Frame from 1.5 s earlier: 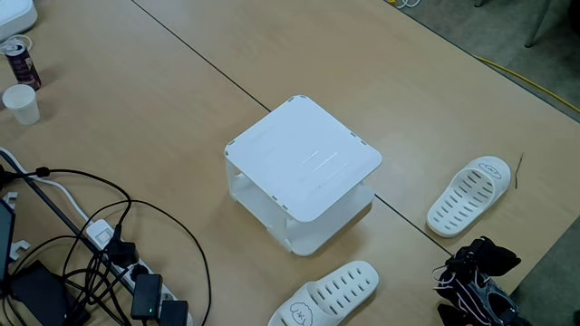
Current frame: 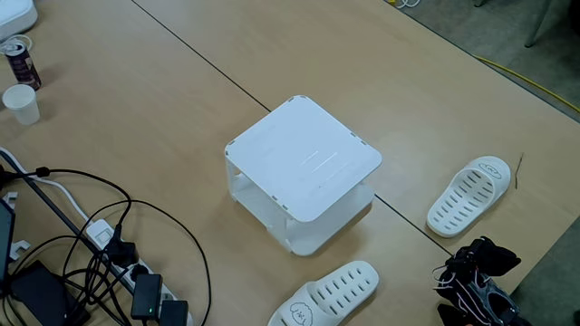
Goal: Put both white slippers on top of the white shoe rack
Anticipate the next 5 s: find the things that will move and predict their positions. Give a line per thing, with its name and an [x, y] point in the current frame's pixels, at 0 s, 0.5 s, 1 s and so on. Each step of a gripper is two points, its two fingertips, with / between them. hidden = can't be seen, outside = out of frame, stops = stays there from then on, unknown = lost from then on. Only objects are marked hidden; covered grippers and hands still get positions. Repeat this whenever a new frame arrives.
gripper: [517, 252]/[516, 252] [515, 251]/[514, 250] [503, 211]/[502, 211] [498, 185]/[497, 185] [408, 140]/[408, 141] [393, 169]/[393, 169] [377, 206]/[377, 207] [373, 235]/[373, 235] [353, 238]/[354, 238] [340, 255]/[340, 256] [340, 269]/[341, 270]

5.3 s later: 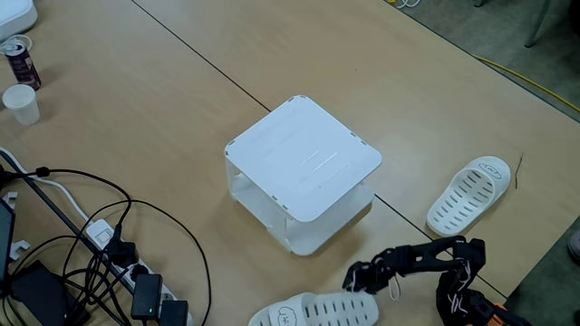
white slipper: [314, 312] [298, 319] [299, 319] [299, 319] [299, 319] [305, 319] [314, 318] stops
gripper: [344, 291]/[345, 291] outside outside outside [278, 322]/[278, 322] [292, 314]/[292, 314] [316, 312]/[316, 312] [348, 307]/[348, 307] [322, 272]/[322, 272] [283, 312]/[283, 312] [280, 307]/[280, 307]

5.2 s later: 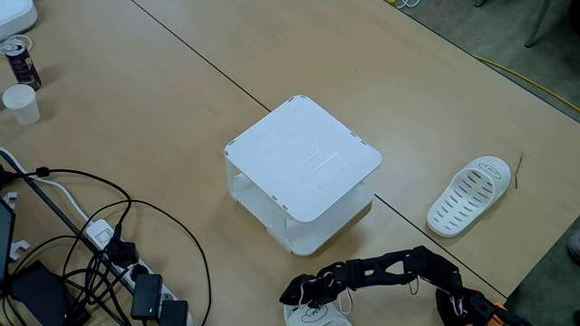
white slipper: [318, 319] [316, 321] [311, 321] [306, 321] [305, 321] [305, 321] [305, 324] hidden hidden hidden hidden
gripper: [286, 304]/[286, 304] [302, 302]/[302, 302] [335, 301]/[335, 301] [332, 282]/[332, 282] [308, 304]/[308, 304] [306, 314]/[311, 316] [300, 323]/outside outside outside outside outside

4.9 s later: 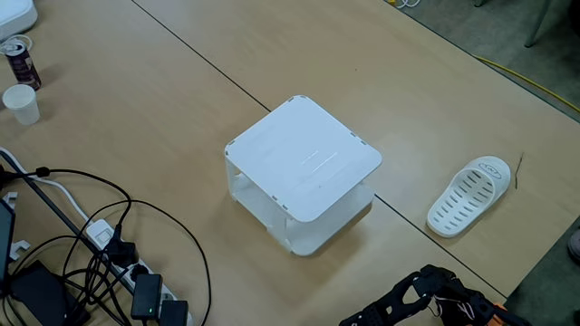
white slipper: hidden hidden hidden hidden hidden hidden [271, 315] [269, 267] [275, 216] [288, 176] [287, 180]
gripper: outside outside outside outside outside outside [283, 309]/[284, 310] [299, 256]/[299, 257] [308, 195]/[308, 197] [321, 167]/[321, 168] [315, 169]/[315, 170]

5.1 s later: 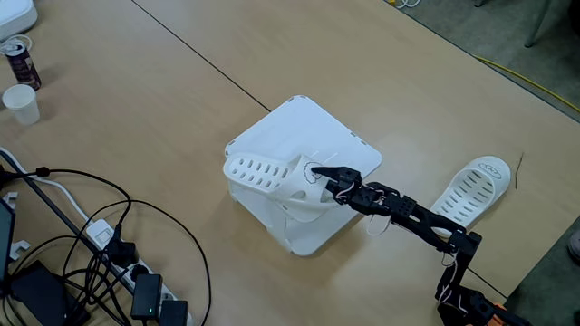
white slipper: [286, 181] [279, 174] [288, 161] [287, 166] [285, 170] [282, 174] stops
gripper: [313, 171]/[313, 172] [307, 165]/[307, 166] [315, 154]/[315, 155] [314, 154]/[313, 161] [306, 167]/[306, 175] [299, 179]/[299, 186] [304, 187]/[305, 195] [323, 189]/[323, 197] [378, 161]/[376, 168] [355, 206]/[355, 207] [339, 220]/[339, 221]

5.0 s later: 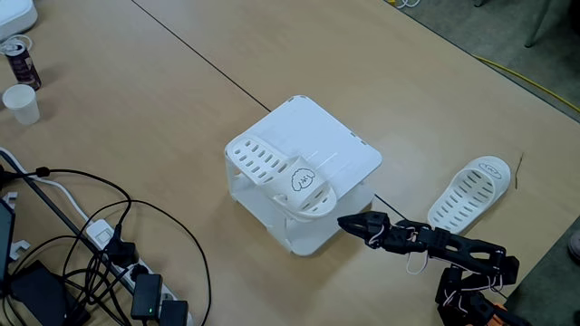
gripper: [339, 220]/[339, 221] [330, 219]/[330, 219] [326, 221]/[326, 221] [324, 208]/[324, 209] [358, 170]/[358, 171] [470, 168]/[469, 170] [481, 182]/[476, 189] [506, 188]/[505, 189] [495, 207]/[495, 208] [476, 217]/[476, 218] [452, 213]/[452, 214]

